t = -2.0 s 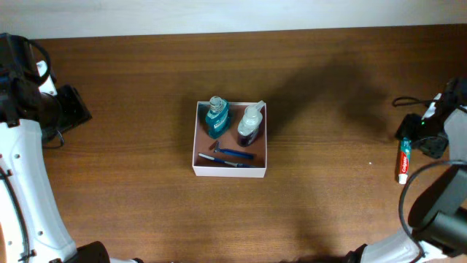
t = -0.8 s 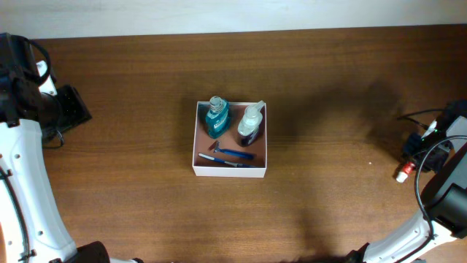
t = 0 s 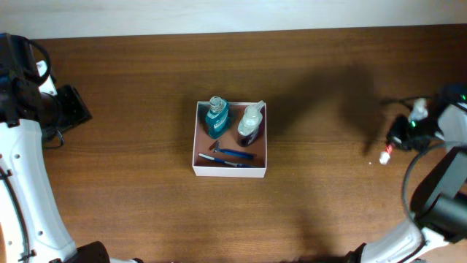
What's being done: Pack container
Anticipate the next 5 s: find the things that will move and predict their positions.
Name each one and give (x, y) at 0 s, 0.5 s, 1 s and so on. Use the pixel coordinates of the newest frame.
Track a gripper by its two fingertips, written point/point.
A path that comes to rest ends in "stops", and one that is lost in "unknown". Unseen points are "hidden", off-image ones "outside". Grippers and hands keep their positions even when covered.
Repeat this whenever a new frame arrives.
Colgate toothpaste tube: (393, 142) (284, 104) (235, 146) (238, 153) stops
robot's left gripper: (62, 127)/(86, 114) (62, 127)/(87, 114) (62, 127)/(87, 114) (62, 127)/(87, 114) (62, 127)/(87, 114) (62, 127)/(87, 114) (62, 127)/(87, 114) (62, 127)/(87, 114) (107, 96)/(151, 95) (109, 97)/(154, 100) (109, 181)/(155, 184)
robot's right gripper: (386, 141)/(386, 141) (265, 125)/(265, 125) (241, 150)/(241, 150) (239, 161)/(242, 148) (253, 141)/(253, 141) (255, 175)/(255, 175) (255, 179)/(255, 179) (257, 180)/(257, 179) (315, 110)/(354, 101) (344, 125)/(381, 127) (334, 179)/(375, 179)

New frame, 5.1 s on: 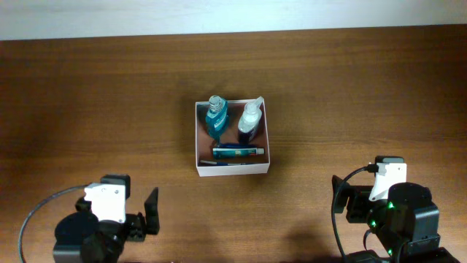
robot's left gripper: (110, 186)/(156, 189) (115, 203)/(158, 205) (115, 203)/(158, 205) (115, 203)/(158, 205) (114, 203)/(158, 205) (115, 198)/(158, 201) (116, 159)/(160, 163) (124, 166)/(164, 170) stops
robot's right gripper: (334, 178)/(375, 179) (335, 183)/(377, 183) (329, 158)/(371, 151) (322, 162)/(361, 156) stops

